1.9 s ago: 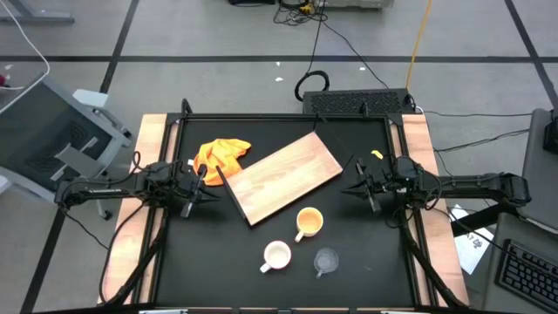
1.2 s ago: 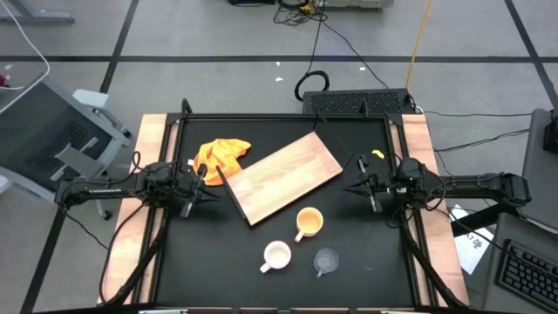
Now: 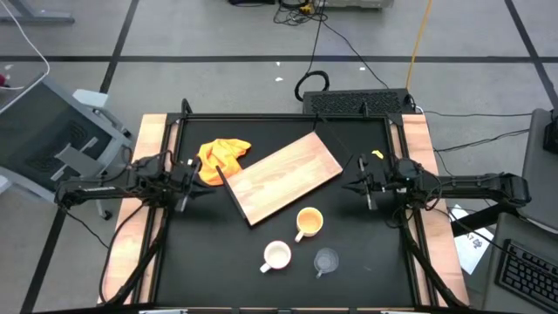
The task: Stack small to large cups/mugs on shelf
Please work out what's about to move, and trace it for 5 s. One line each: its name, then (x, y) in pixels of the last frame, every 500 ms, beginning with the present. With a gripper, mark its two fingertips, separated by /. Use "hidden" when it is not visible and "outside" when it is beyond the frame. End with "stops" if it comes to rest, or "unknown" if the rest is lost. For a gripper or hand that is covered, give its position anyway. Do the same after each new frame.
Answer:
right gripper: (341, 185)/(341, 188) (338, 185)/(338, 188) (319, 198)/(320, 200) (292, 217)/(293, 219) (280, 230)/(282, 232) (279, 235)/(283, 239) (278, 237)/(284, 244) (277, 238)/(285, 248) (279, 239)/(286, 249) (281, 244)/(287, 251) (281, 247)/(289, 251)

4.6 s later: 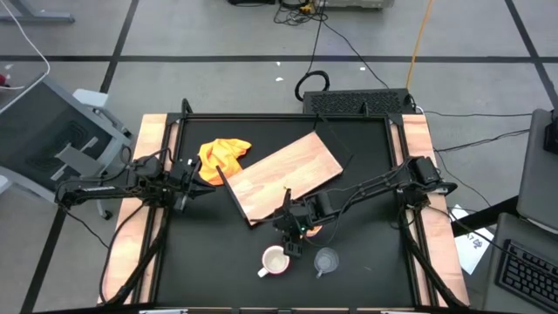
red mug with white interior and handle: (275, 261) (275, 261) (275, 261) (275, 261) (275, 261) (275, 261) (278, 263) (280, 264) (280, 253) (280, 238) (282, 229)
right gripper: (281, 245)/(288, 252) (281, 248)/(289, 251) (281, 251)/(290, 250) (281, 253)/(291, 249) (280, 254)/(289, 249) (280, 255)/(287, 249) (280, 254)/(285, 249) (281, 253)/(284, 249) (281, 242)/(284, 238) (282, 228)/(285, 224) (285, 217)/(287, 214)

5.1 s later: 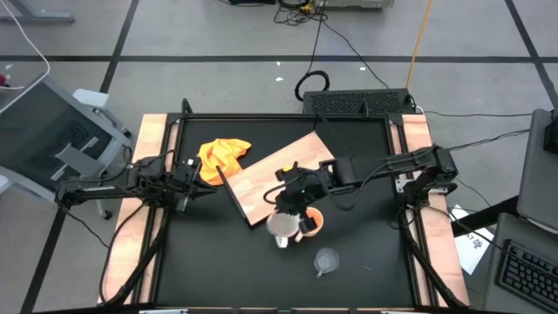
red mug with white interior and handle: (282, 227) (290, 197) (281, 191) (279, 189) stops
left gripper: (218, 189)/(217, 192) (218, 188)/(217, 191) (218, 188)/(217, 191) (218, 188)/(217, 190) (218, 188)/(217, 190) (218, 188)/(217, 190) (218, 188)/(217, 190) (218, 188)/(217, 190) (218, 188)/(217, 190) (217, 181)/(216, 184) (216, 175)/(215, 178)
right gripper: (285, 215)/(288, 211) (290, 186)/(293, 182) (281, 181)/(283, 177) (279, 179)/(282, 175) (279, 179)/(282, 175) (280, 179)/(282, 175) (279, 179)/(283, 174) (276, 178)/(284, 172) (273, 178)/(284, 170) (282, 185)/(292, 180) (291, 192)/(300, 190)

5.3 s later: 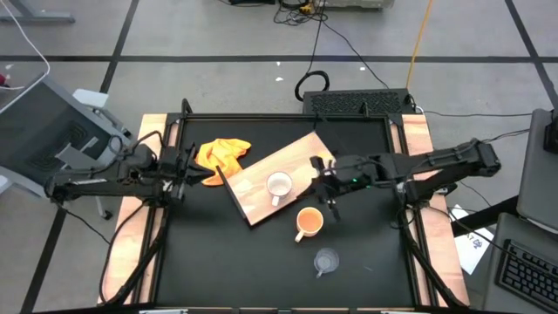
left gripper: (215, 172)/(214, 174) (250, 165)/(249, 168) (274, 165)/(272, 168) (278, 163)/(276, 166) (277, 165)/(275, 167) (281, 167)/(278, 169) (279, 169)/(272, 168) (276, 170)/(265, 168) (276, 173)/(264, 169) (277, 177)/(265, 172) (278, 179)/(266, 175)
right gripper: (296, 196)/(304, 195) (306, 204)/(309, 206) (318, 206)/(319, 208) (335, 199)/(335, 201) (343, 196)/(343, 198) (342, 195)/(342, 198) (340, 197)/(340, 199) stops

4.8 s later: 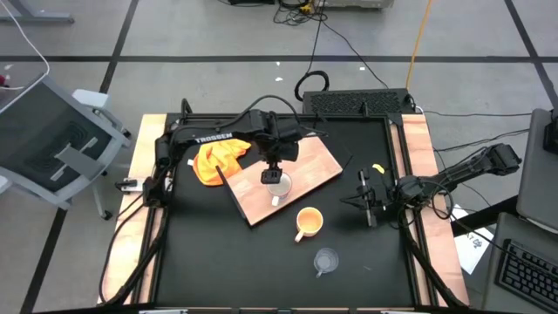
left gripper: (278, 179)/(266, 174) (278, 181)/(266, 176) (276, 183)/(264, 179) (276, 183)/(265, 179) (276, 183)/(265, 180) (274, 183)/(267, 181) (273, 181)/(269, 181) (270, 179)/(267, 179) (267, 178)/(264, 178) (264, 180)/(260, 180) (262, 181)/(258, 181)

